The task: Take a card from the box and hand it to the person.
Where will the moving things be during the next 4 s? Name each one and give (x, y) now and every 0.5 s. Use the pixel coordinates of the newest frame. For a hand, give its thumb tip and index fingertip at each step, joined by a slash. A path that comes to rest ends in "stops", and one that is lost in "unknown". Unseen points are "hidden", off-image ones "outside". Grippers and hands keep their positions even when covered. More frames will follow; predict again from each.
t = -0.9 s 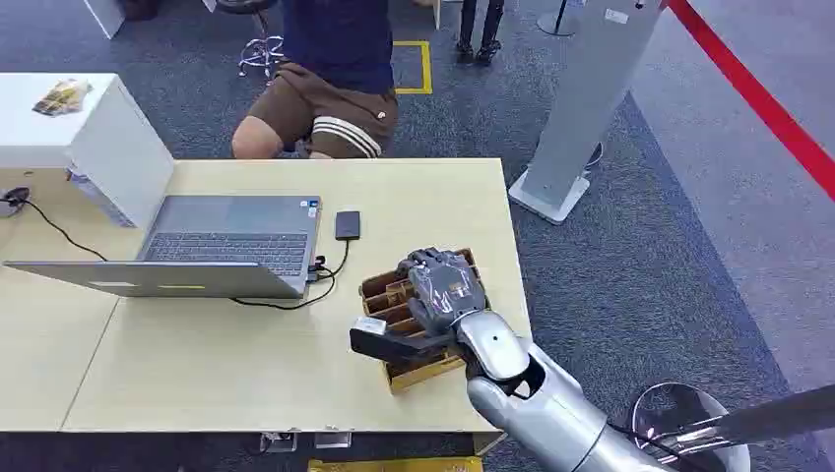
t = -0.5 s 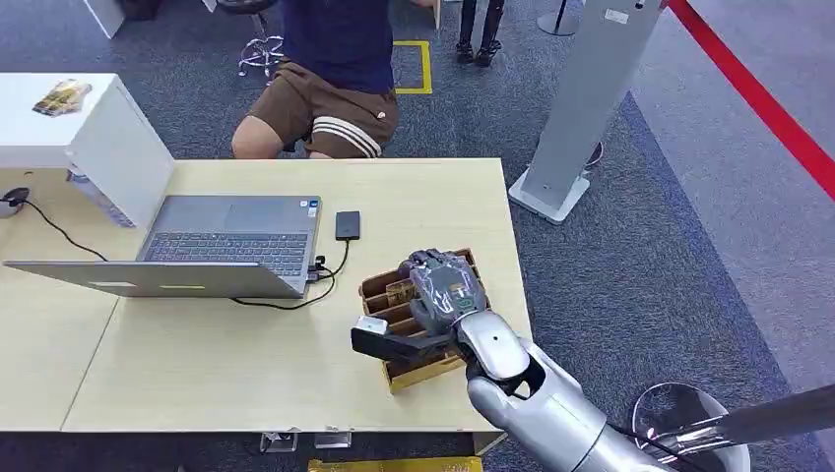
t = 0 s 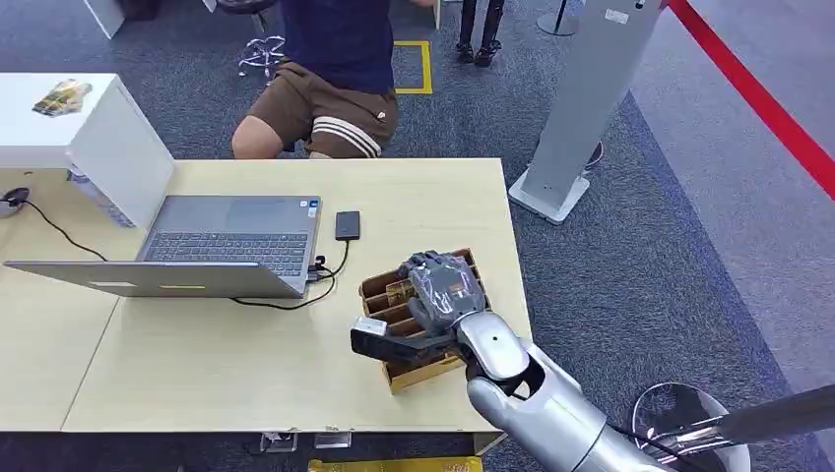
small printed card: (399, 292) (402, 293) (403, 297) (403, 296) (403, 294) (408, 267) (417, 223) (428, 205) (434, 220)
robot hand: (411, 300)/(401, 272) (408, 299)/(402, 280) (411, 309)/(395, 269) (410, 304)/(399, 276) (409, 298)/(403, 283) (417, 270)/(413, 260) (431, 227)/(427, 218) (444, 211)/(441, 202) (441, 227)/(438, 216)
human hand: outside outside outside outside outside outside outside (388, 111)/(393, 120) (399, 206)/(416, 222)

